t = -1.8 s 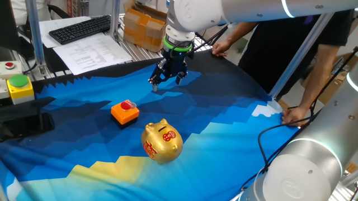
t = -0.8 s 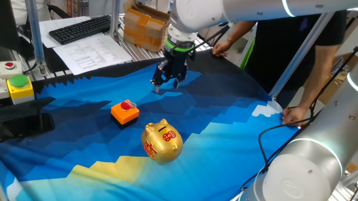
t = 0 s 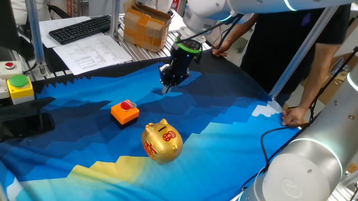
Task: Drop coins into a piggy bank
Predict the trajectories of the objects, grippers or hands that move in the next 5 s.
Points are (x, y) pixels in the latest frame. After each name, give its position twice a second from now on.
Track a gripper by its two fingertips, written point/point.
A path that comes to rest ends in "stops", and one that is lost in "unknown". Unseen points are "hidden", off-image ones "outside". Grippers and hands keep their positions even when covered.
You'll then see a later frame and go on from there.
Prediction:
gripper: (162, 91)/(166, 92) (159, 92)/(159, 92) (154, 94)/(158, 95) (146, 96)/(151, 98) (140, 98)/(148, 100) (135, 104)/(143, 106) (132, 99)/(140, 101) (131, 101)/(139, 104) stops

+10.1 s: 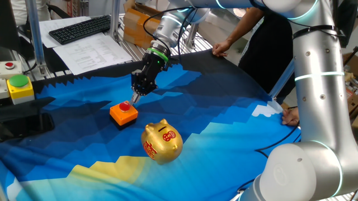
small silver coin: (131, 103) (132, 103) (132, 103) (131, 103) (133, 100) (138, 95) (140, 95) (143, 100) (151, 108) (157, 115) (158, 119)
gripper: (132, 103)/(133, 103) (132, 103)/(133, 104) (132, 103)/(133, 103) (132, 103)/(133, 104) (135, 97)/(135, 98) (139, 93)/(139, 93) (140, 94)/(140, 94) (142, 99)/(143, 99) (152, 106)/(152, 106) (157, 112)/(157, 112) (159, 118)/(159, 118)

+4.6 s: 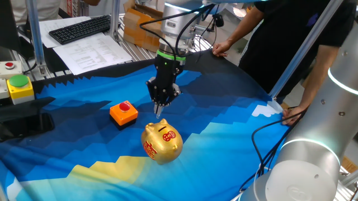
small silver coin: (158, 117) (158, 119) (159, 122) (160, 123) (161, 124) (161, 125) hidden hidden hidden hidden hidden
gripper: (157, 113)/(157, 113) (159, 118)/(160, 118) (158, 119)/(159, 119) (158, 118)/(158, 119) (159, 119)/(160, 120) (159, 120)/(159, 120) (161, 123)/(161, 123) (161, 124)/(161, 124) (161, 124)/(162, 125) (161, 123)/(161, 123) (159, 118)/(159, 118)

